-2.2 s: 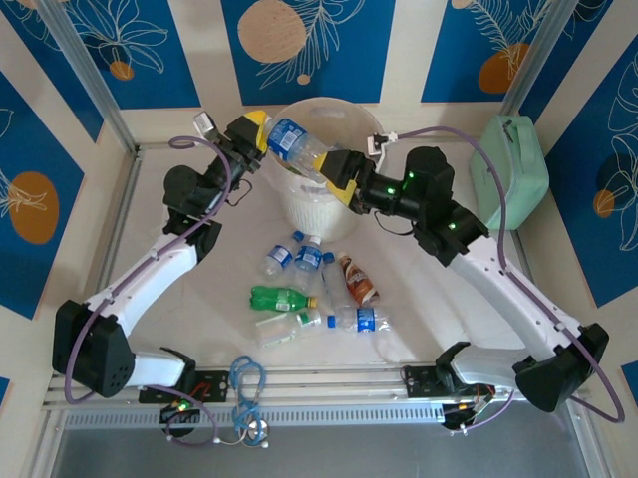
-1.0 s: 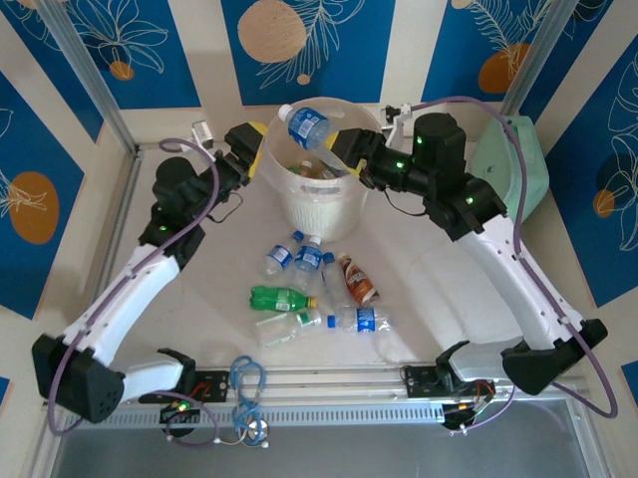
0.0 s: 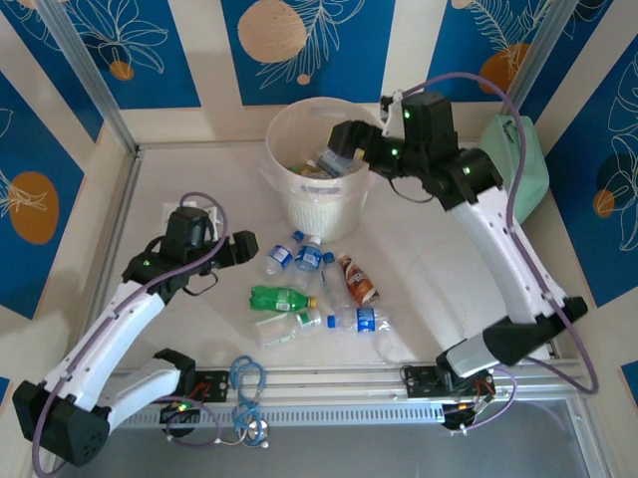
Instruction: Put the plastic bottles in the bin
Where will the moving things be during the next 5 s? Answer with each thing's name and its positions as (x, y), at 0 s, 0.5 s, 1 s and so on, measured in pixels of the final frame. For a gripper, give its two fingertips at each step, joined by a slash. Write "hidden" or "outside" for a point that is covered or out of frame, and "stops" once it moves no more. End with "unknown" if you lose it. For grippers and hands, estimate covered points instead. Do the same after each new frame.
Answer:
small blue-capped bottle with blue label: (280, 256) (280, 256) (280, 256) (280, 256) (279, 255) (278, 253) (262, 237) (257, 180) (284, 140) (308, 155) (309, 155)
robot's left gripper: (225, 245)/(253, 238) (235, 259)/(261, 255) (247, 261)/(272, 258) (256, 261)/(284, 262) (262, 262)/(285, 264) (263, 262)/(282, 264) (244, 255)/(264, 257) (221, 197)/(243, 198) (275, 158)/(296, 155) (274, 148)/(305, 143) (239, 170)/(271, 166)
robot's right gripper: (343, 129)/(372, 144) (353, 226)/(386, 228) (358, 265)/(391, 267) (353, 263)/(386, 267) (351, 263)/(384, 267) (352, 263)/(385, 268) (356, 260)/(388, 266) (381, 262)/(412, 274) (376, 267)/(407, 276) (373, 268)/(404, 274) (362, 276)/(393, 278)

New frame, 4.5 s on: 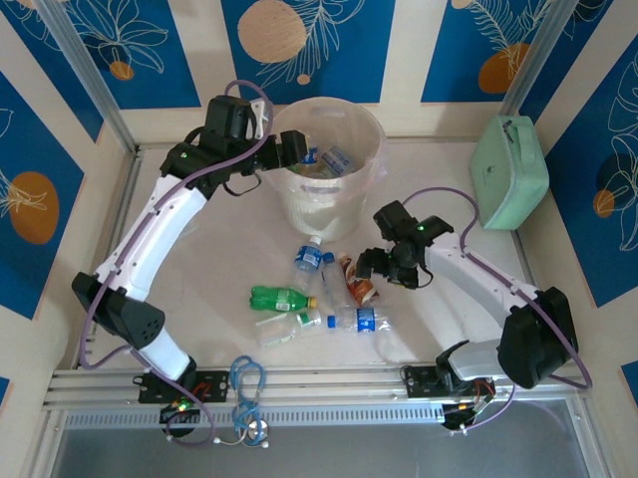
brown coffee bottle: (358, 281) (358, 281) (360, 278) (363, 273) (364, 272) (363, 269) (363, 267) (361, 264) (359, 262) (362, 262) (369, 261)
robot's left gripper: (274, 148)/(305, 142) (238, 170)/(271, 167) (230, 201)/(262, 197) (232, 211)/(263, 206) (235, 210)/(265, 205) (236, 210)/(265, 204) (238, 209)/(266, 202) (239, 210)/(267, 203) (240, 212)/(268, 205) stops
robot's right gripper: (373, 268)/(404, 274) (362, 276)/(393, 278) (365, 282)/(395, 284) (371, 279)/(403, 283) (368, 267)/(403, 268) (370, 265)/(405, 263) (373, 251)/(409, 253) (364, 259)/(398, 258) (364, 267)/(393, 266) (364, 269)/(390, 267) (375, 269)/(402, 269)

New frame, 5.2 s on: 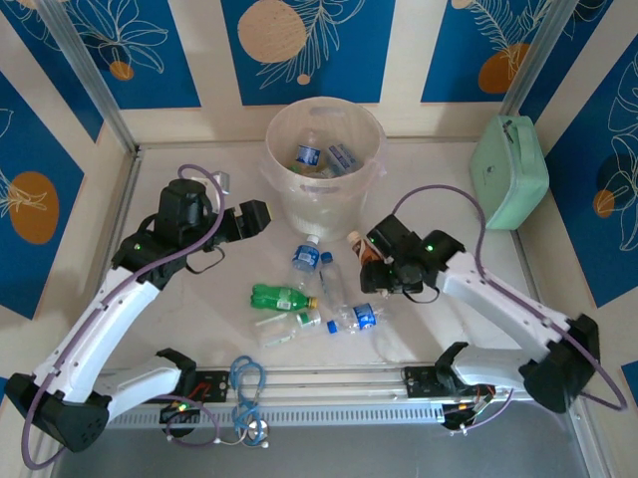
brown coffee bottle: (372, 263) (372, 228) (354, 122) (337, 127) (339, 158) stops
clear Pepsi bottle with blue cap: (359, 318) (359, 318) (359, 318) (359, 318) (359, 318) (359, 318) (359, 318) (359, 318) (359, 318) (362, 316) (373, 311)
robot's left gripper: (239, 214)/(266, 207) (235, 214)/(263, 205) (229, 222)/(259, 213) (223, 258)/(251, 246) (231, 265)/(257, 253) (236, 279)/(261, 266) (241, 271)/(267, 261) (242, 266)/(269, 257) stops
robot's right gripper: (378, 272)/(406, 272) (375, 238)/(406, 238) (358, 143)/(388, 151) (340, 116)/(374, 127) (335, 150)/(373, 154) (356, 246)/(392, 247) (376, 288)/(407, 304) (380, 287)/(403, 314) (377, 290)/(396, 315) (379, 294)/(393, 312) (393, 282)/(407, 299)

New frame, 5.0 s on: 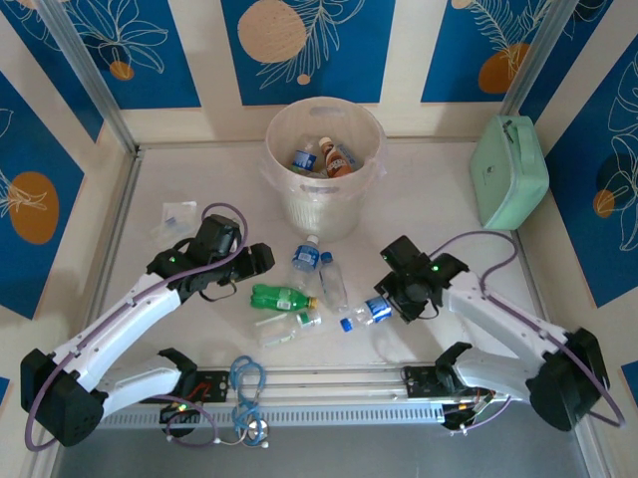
clear Pepsi bottle with blue cap: (373, 312) (385, 207) (339, 122) (322, 148) (319, 143) stops
slim clear bottle with blue cap: (333, 283) (333, 283) (333, 283) (333, 283) (333, 283) (333, 283) (333, 283) (338, 284) (341, 286) (336, 268) (329, 254)
robot's left gripper: (245, 264)/(271, 255) (245, 258)/(271, 249) (242, 258)/(268, 249) (241, 261)/(268, 252) (239, 260)/(267, 251) (240, 258)/(267, 249) (239, 257)/(266, 248) (239, 257)/(266, 247) (240, 257)/(266, 247) (262, 245)/(285, 234) (301, 231)/(322, 223)
robot's right gripper: (392, 283)/(407, 300) (410, 168)/(428, 184) (363, 86)/(380, 103) (333, 105)/(359, 124) (333, 153)/(368, 160) (347, 262)/(379, 263) (330, 281)/(361, 282) (332, 287)/(359, 288) (336, 290)/(356, 290) (338, 276)/(358, 277) (324, 257)/(342, 258)

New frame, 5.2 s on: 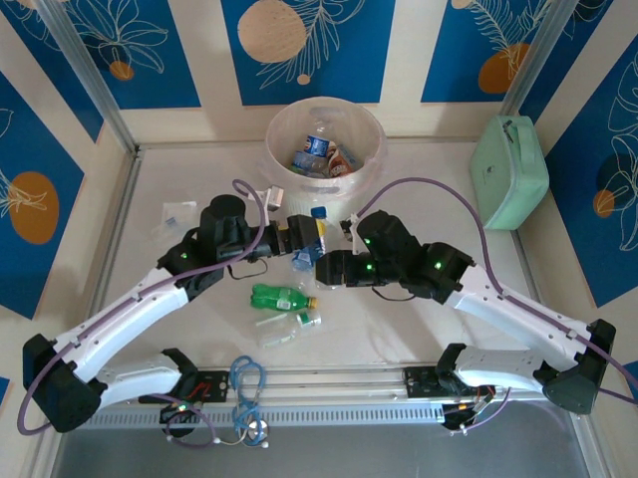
clear Pepsi bottle with blue cap: (318, 142) (318, 142) (318, 142) (318, 142) (318, 143) (318, 144) (321, 149) (325, 153) stops
slim clear bottle with blue cap: (325, 249) (323, 248) (321, 247) (302, 220) (298, 178) (309, 137) (305, 143) (301, 149) stops
robot's left gripper: (308, 231)/(326, 225) (317, 237)/(333, 232) (318, 235)/(330, 231) (303, 225)/(315, 219) (277, 113)/(294, 106) (297, 116)/(316, 109) (270, 122)/(299, 113) (218, 218)/(247, 212) (222, 274)/(248, 263) (209, 274)/(235, 260) (209, 273)/(235, 260)
robot's right gripper: (322, 256)/(340, 257) (320, 255)/(338, 256) (320, 257)/(340, 257) (329, 253)/(359, 254) (366, 244)/(394, 249) (375, 250)/(402, 256) (368, 253)/(397, 259) (332, 275)/(365, 274) (317, 280)/(352, 281) (295, 264)/(328, 270) (293, 260)/(324, 267)

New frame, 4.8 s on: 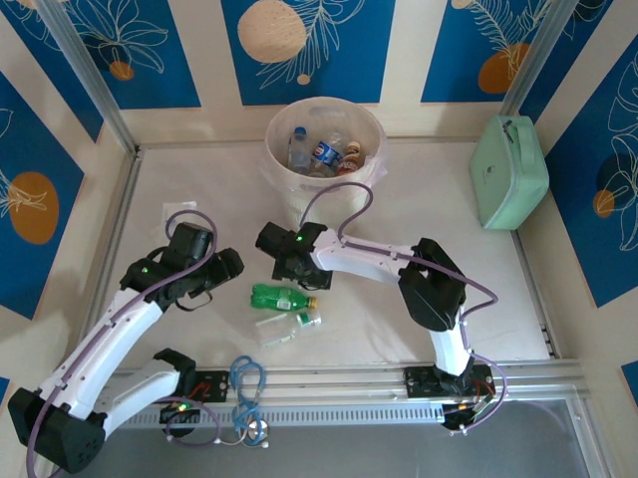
white-capped water bottle with blue label: hidden hidden hidden (300, 259) (302, 239) (357, 123) (352, 117) (335, 146) stops
robot's left gripper: (208, 274)/(235, 260) (209, 272)/(236, 259) (210, 271)/(237, 258) (210, 271)/(237, 257) (212, 262)/(239, 247) (218, 264)/(242, 247) (223, 278)/(246, 260) (230, 292)/(252, 272) (244, 299)/(266, 277) (257, 302)/(278, 279) (266, 305)/(285, 282)
robot's right gripper: (293, 260)/(325, 267) (293, 259)/(321, 266) (296, 263)/(316, 268) (289, 261)/(310, 263) (304, 244)/(327, 243) (354, 129)/(373, 139) (351, 121)/(373, 131) (349, 122)/(380, 134) (324, 196)/(361, 192) (328, 253)/(365, 247) (327, 263)/(364, 258)

